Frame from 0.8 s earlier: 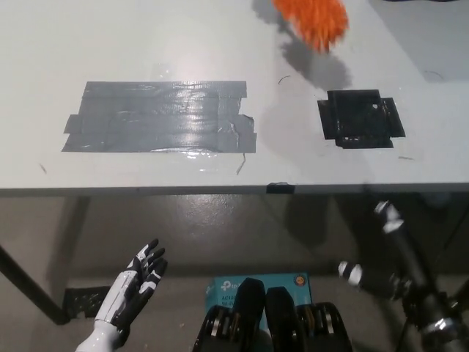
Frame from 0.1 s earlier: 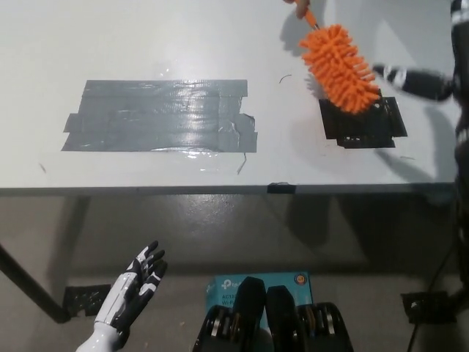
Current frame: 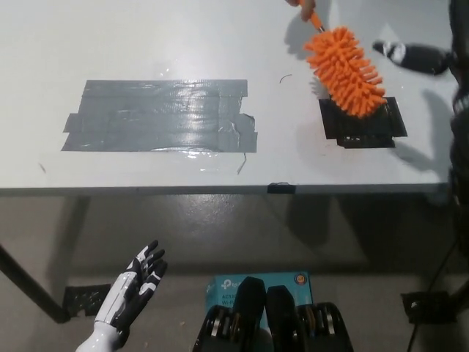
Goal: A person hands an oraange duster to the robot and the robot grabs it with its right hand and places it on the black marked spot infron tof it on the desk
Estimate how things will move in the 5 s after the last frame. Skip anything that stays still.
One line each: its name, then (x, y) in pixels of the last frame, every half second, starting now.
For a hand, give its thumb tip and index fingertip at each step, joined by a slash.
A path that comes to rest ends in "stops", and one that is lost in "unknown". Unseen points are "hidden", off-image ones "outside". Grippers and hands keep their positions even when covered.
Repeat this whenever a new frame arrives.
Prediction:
orange duster: (341, 65) (371, 70) (365, 86) (372, 90) (376, 79) (369, 57) (356, 84) (353, 119) (353, 123) stops
left robot hand: (164, 263)/(156, 242) (166, 262)/(157, 241) (168, 254)/(157, 229) (169, 250)/(157, 223) (169, 247)/(157, 219) (169, 246)/(157, 218) (169, 248)/(157, 218) (170, 244)/(159, 214) (171, 244)/(159, 216) (170, 248)/(159, 220) (175, 264)/(165, 236)
right robot hand: (374, 45)/(451, 0) (347, 56)/(385, 0) (333, 90)/(360, 45) (348, 99)/(363, 68) (360, 89)/(367, 66) (354, 66)/(363, 42) (341, 91)/(352, 68) (323, 112)/(340, 69) (308, 70)/(342, 13) (318, 131)/(346, 60) (331, 258)/(363, 183)
human hand: (306, 20)/(292, 4) (331, 24)/(320, 10) (337, 25)/(331, 38) (345, 24)/(337, 45) (350, 23)/(340, 45) outside outside outside outside outside outside

